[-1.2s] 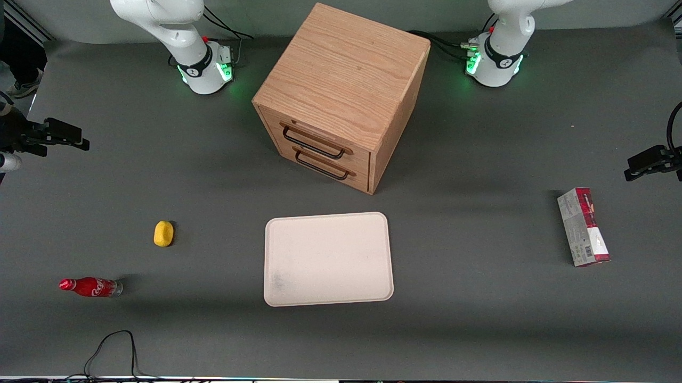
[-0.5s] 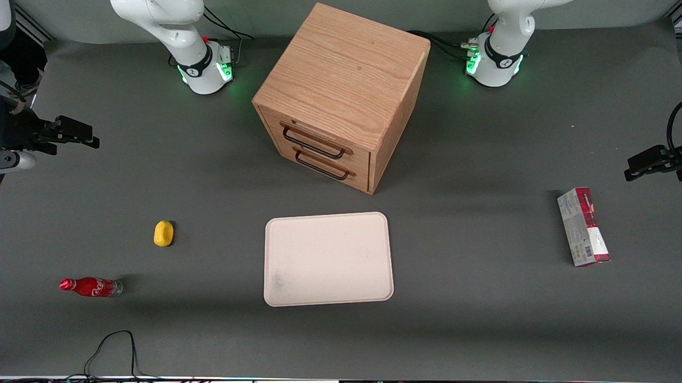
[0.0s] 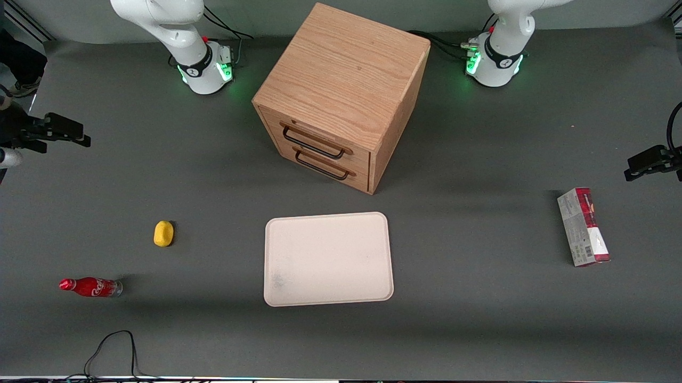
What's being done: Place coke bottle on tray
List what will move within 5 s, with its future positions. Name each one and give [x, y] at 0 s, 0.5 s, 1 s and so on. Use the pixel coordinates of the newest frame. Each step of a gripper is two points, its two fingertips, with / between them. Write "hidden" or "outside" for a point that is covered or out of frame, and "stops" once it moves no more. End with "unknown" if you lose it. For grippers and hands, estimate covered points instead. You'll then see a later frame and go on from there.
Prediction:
red coke bottle: [93, 287] [93, 287] [93, 287] [93, 287] [93, 287] [93, 287] [93, 287] [93, 287] [93, 287] [92, 287] [78, 264]
gripper: [49, 149]/[89, 144] outside/[27, 167] outside outside/[12, 209] [14, 254]/[52, 249] [30, 273]/[66, 269] [47, 284]/[81, 280] [55, 290]/[88, 286] [58, 290]/[87, 286] [70, 285]/[81, 284] [69, 281]/[80, 280]

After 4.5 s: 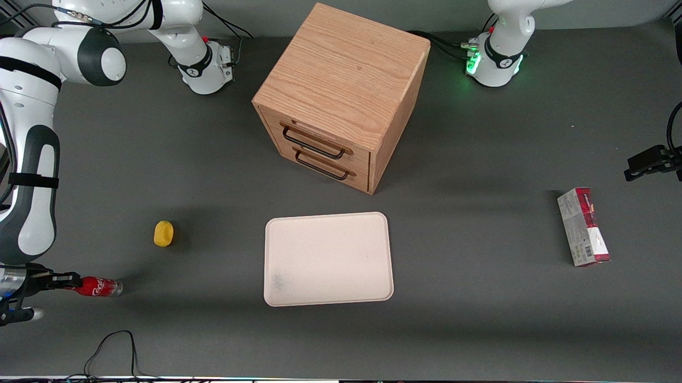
red coke bottle: [93, 287] [78, 264] [64, 241] [53, 210] [65, 182] [120, 190] [187, 212] [256, 237] [264, 235] [271, 234] [278, 232]
gripper: [70, 285]/[81, 284] [69, 281]/[80, 280] [39, 257]/[51, 255] [18, 205]/[30, 204] [32, 167]/[44, 166] [82, 182]/[95, 182] [187, 193]/[199, 195] [237, 231]/[248, 233] [262, 236]/[272, 238] [263, 231]/[273, 234] [259, 230]/[276, 235]

